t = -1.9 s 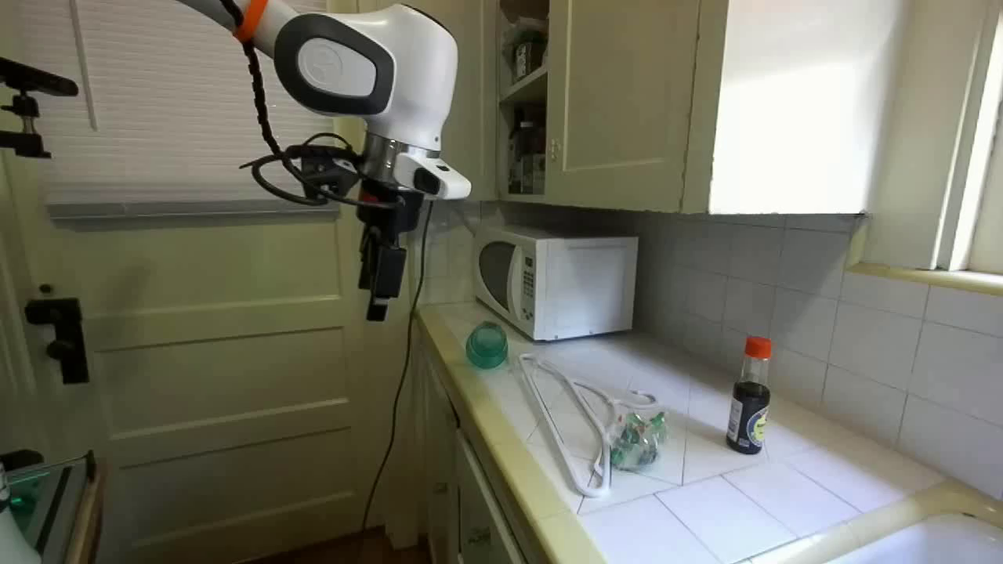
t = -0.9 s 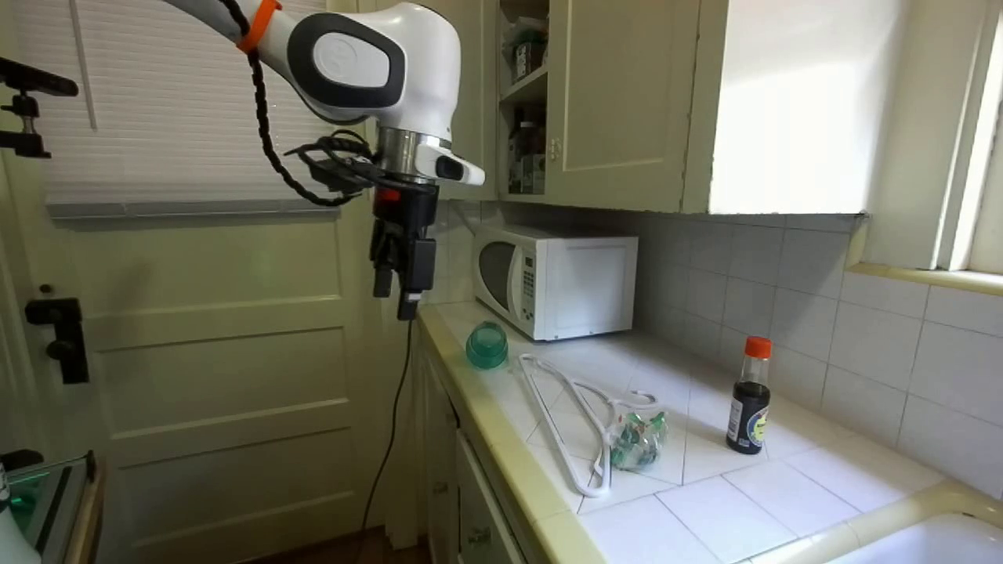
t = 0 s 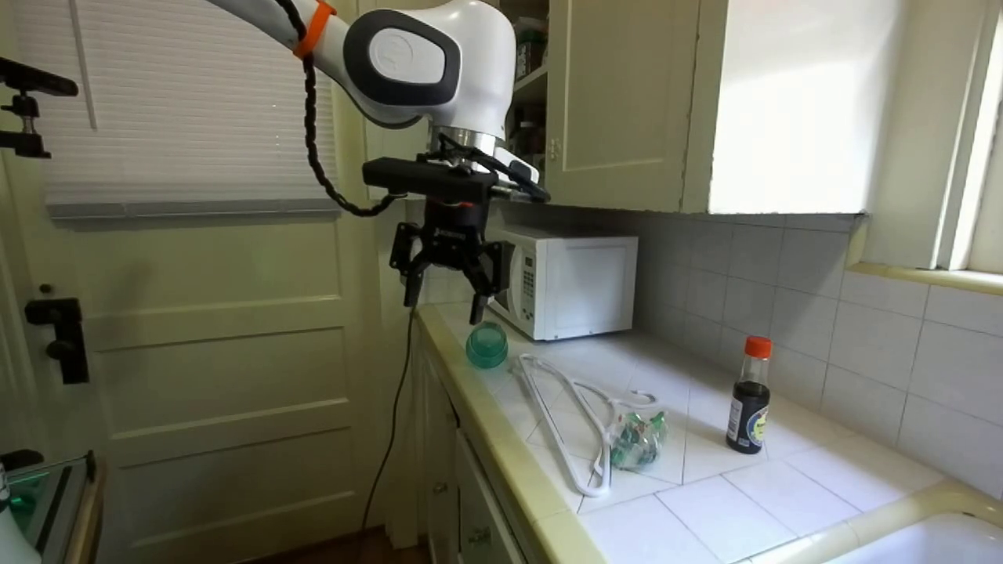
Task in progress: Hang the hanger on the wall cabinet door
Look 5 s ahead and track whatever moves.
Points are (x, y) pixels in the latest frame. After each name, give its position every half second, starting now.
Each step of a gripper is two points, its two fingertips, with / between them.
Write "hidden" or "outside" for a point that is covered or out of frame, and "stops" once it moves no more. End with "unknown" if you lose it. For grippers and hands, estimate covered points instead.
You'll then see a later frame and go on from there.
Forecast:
gripper: (473, 324)/(413, 308) (486, 318)/(422, 309) (511, 332)/(450, 332) (549, 346)/(490, 348) (543, 364)/(488, 364) (568, 383)/(517, 384) (570, 381)/(519, 383) (561, 384)/(513, 388) (551, 399)/(513, 403) (545, 403)/(531, 404) (543, 404)/(537, 405)

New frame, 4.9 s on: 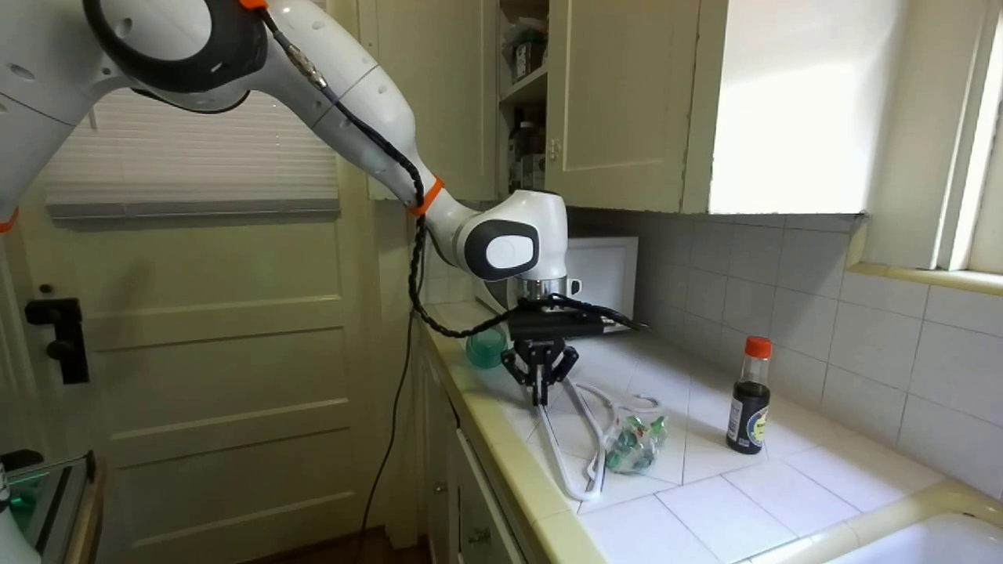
white plastic hanger: (578, 421) (578, 421) (578, 421) (580, 421) (582, 419) (577, 398) (564, 373) (546, 366) (532, 340) (528, 313) (527, 285)
gripper: (543, 404)/(537, 405) (554, 402)/(524, 404) (564, 402)/(515, 404) (557, 411)/(529, 411) (551, 411)/(544, 412) (545, 390)/(538, 391) (527, 363)/(520, 364) (513, 360)/(505, 362) (498, 340)/(492, 342) (490, 327)/(482, 331) (484, 312)/(478, 318)

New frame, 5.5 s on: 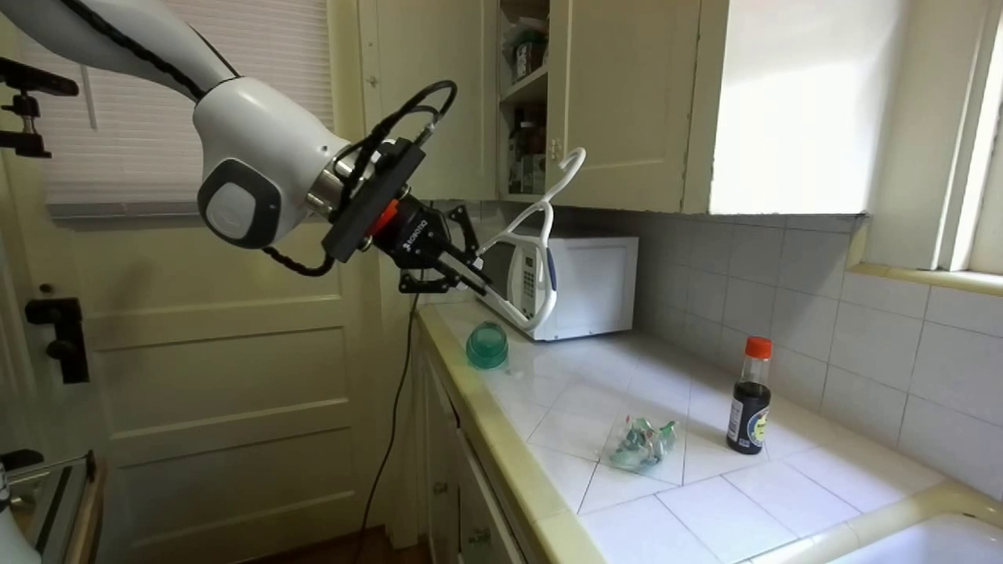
white plastic hanger: (525, 255) (535, 116) (552, 3) hidden (646, 44) (641, 32) (634, 13) hidden hidden (622, 10) (628, 15)
gripper: (490, 284)/(485, 291) (516, 186)/(513, 195) (547, 30)/(545, 43) (601, 8)/(598, 20) (612, 59)/(608, 70) (590, 91)/(585, 101) (583, 28)/(580, 37) (603, 8)/(598, 17) (606, 6)/(601, 15) (613, 28)/(607, 37) (623, 42)/(618, 51)

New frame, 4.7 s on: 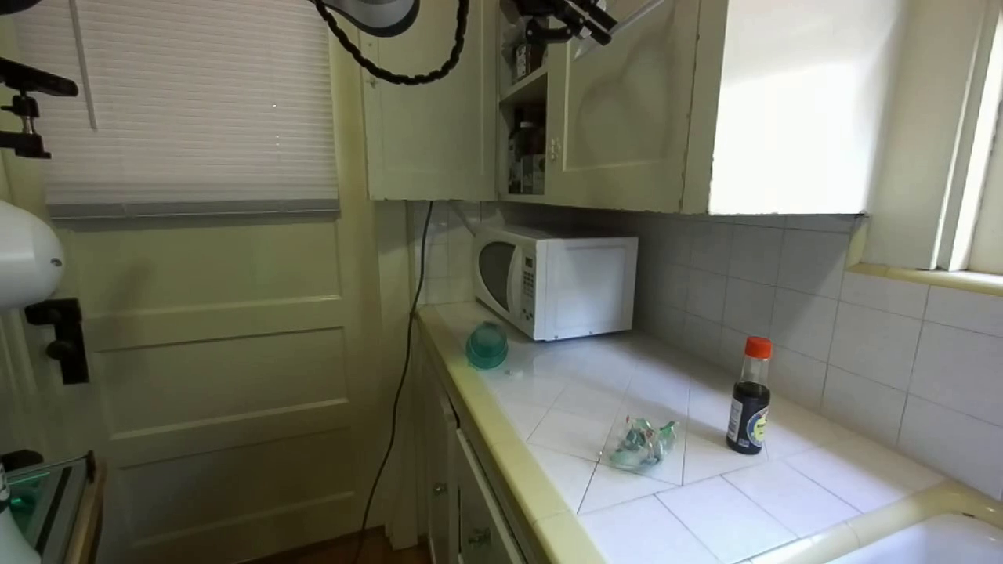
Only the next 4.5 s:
white plastic hanger: (624, 13) (630, 16) (633, 19) (636, 25) (642, 29) (648, 32) (654, 34) (670, 29) (704, 30) (700, 31)
gripper: (614, 35)/(609, 44) (630, 41)/(624, 49) (639, 25)/(634, 34) (641, 29)/(637, 39) (642, 49)/(638, 57) (645, 49)/(640, 57) (655, 44)/(643, 66) (653, 48)/(624, 103) (650, 39)/(629, 102) (616, 87)/(586, 151)

